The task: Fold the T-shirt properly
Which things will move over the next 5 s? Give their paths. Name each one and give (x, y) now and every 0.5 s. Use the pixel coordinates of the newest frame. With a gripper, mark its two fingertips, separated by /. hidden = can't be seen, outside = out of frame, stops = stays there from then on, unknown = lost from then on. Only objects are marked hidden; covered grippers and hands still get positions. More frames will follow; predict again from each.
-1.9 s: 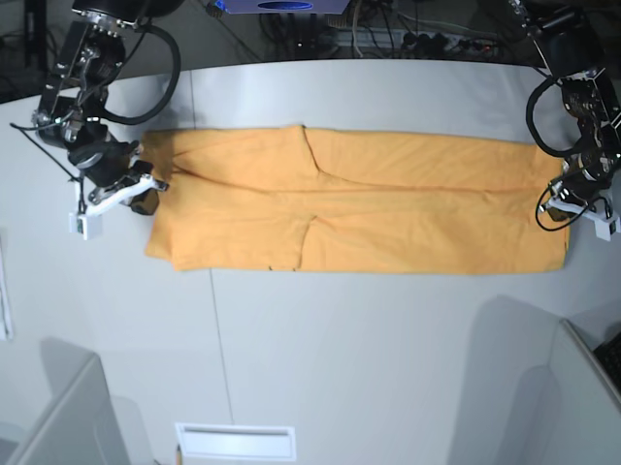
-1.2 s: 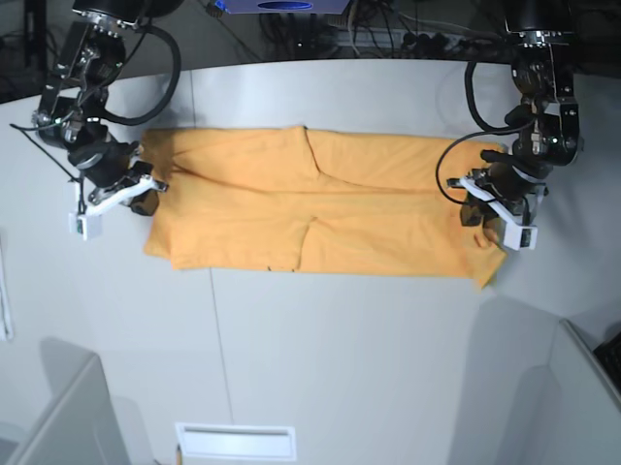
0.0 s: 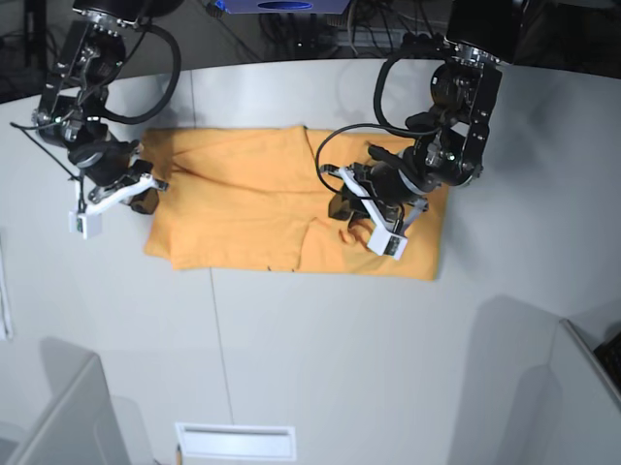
orange T-shirt: (296, 201) (296, 201) (296, 201) (296, 201) (296, 201) (296, 201) (297, 201) (299, 201) (299, 201) (283, 206) (294, 208)
robot's left gripper: (334, 214)/(330, 213) (338, 213)/(335, 212) (334, 208)/(330, 207) (290, 196)/(262, 182) (332, 230)/(310, 224) (492, 195)/(492, 195) (509, 194)/(509, 194) (508, 200)/(508, 200) (494, 212)/(494, 212) (438, 204)/(438, 204) (433, 211)/(433, 211)
robot's right gripper: (147, 216)/(146, 216) (147, 216)/(146, 216) (147, 217)/(147, 217) (147, 217)/(147, 217) (146, 222)/(146, 222) (134, 229)/(123, 208) (168, 212)/(152, 198) (203, 208)/(185, 196) (191, 206)/(189, 205) (164, 222)/(161, 221) (193, 248)/(190, 248)

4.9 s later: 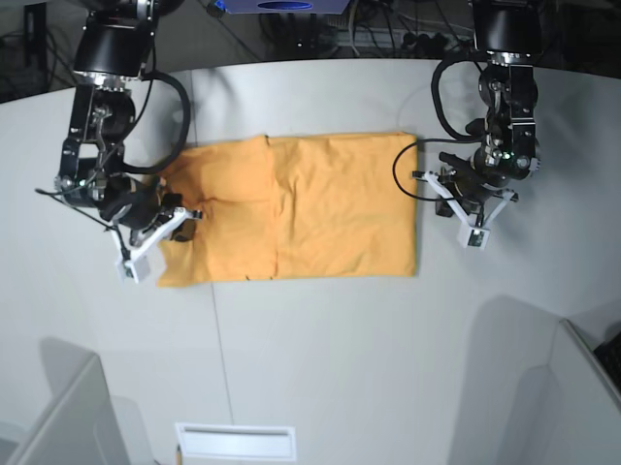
orange T-shirt: (289, 208) (311, 209) (335, 208) (344, 208) (347, 207) (348, 207) (349, 207) (349, 207) (350, 207) (357, 209) (364, 210)
robot's left gripper: (435, 211)/(435, 211) (426, 208)/(426, 208) (427, 205)/(427, 205) (426, 204)/(426, 204) (441, 213)/(441, 213) (559, 188)/(559, 188) (572, 178)/(572, 178) (572, 179)/(572, 179) (567, 176)/(567, 176) stops
robot's right gripper: (187, 242)/(184, 241) (248, 252)/(244, 252) (313, 255)/(310, 256) (352, 245)/(349, 246) (356, 233)/(345, 234) (397, 215)/(366, 219) (455, 175)/(427, 190) (383, 232)/(383, 232) (337, 223)/(337, 223) (368, 224)/(368, 224) (391, 268)/(391, 268)

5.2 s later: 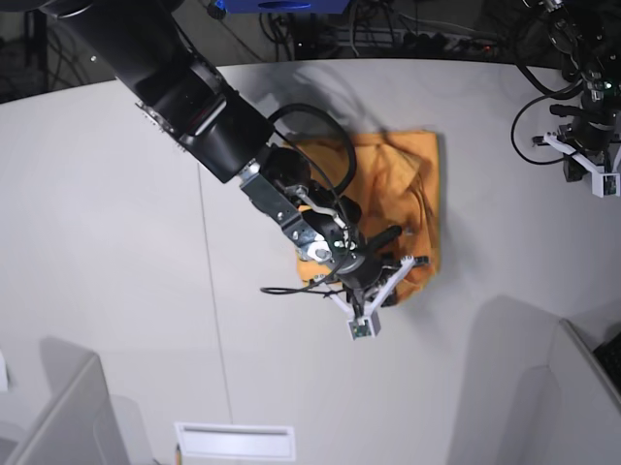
orange T-shirt: (367, 210) (369, 212) (370, 213) (371, 213) (372, 213) (372, 212) (371, 209) (343, 191) (309, 169) (298, 170) (288, 172)
robot's left gripper: (567, 179)/(567, 179) (567, 178)/(567, 178) (549, 204)/(549, 204) (550, 202)/(550, 202) (511, 218)/(483, 225) (457, 214)/(417, 225) (414, 205)/(406, 206) (384, 200)/(378, 196) (343, 196)/(339, 189) (322, 196)/(323, 188) (296, 206)/(298, 198)
robot's right gripper: (387, 307)/(387, 307) (401, 277)/(401, 277) (395, 183)/(395, 183) (423, 154)/(423, 154) (346, 208)/(346, 208) (337, 203)/(337, 203) (235, 240)/(235, 240) (131, 206)/(131, 206) (109, 153)/(109, 153) (106, 122)/(106, 122) (107, 121)/(107, 121)

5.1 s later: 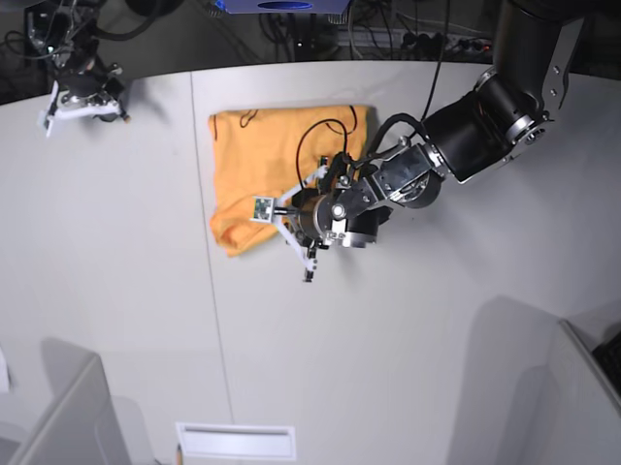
orange T-shirt: (286, 172) (283, 174) (285, 181) (300, 200) (307, 208) (307, 208) (302, 210) (296, 213) stops
robot's left gripper: (297, 207)/(298, 199) (297, 212)/(298, 204) (295, 235)/(299, 211) (323, 329)/(313, 281) (373, 308)/(373, 308) (425, 243)/(424, 243) (381, 250)/(381, 250) (369, 285)/(369, 284) (440, 187)/(439, 187) (421, 55)/(421, 55) outside
robot's right gripper: (107, 122)/(107, 122) (107, 130)/(107, 130) (107, 130)/(107, 130) (126, 144)/(126, 144) (144, 172)/(144, 172) (147, 180)/(147, 180) (147, 179)/(147, 179) (142, 178)/(142, 178) (124, 153)/(124, 153) (149, 50)/(149, 50) outside

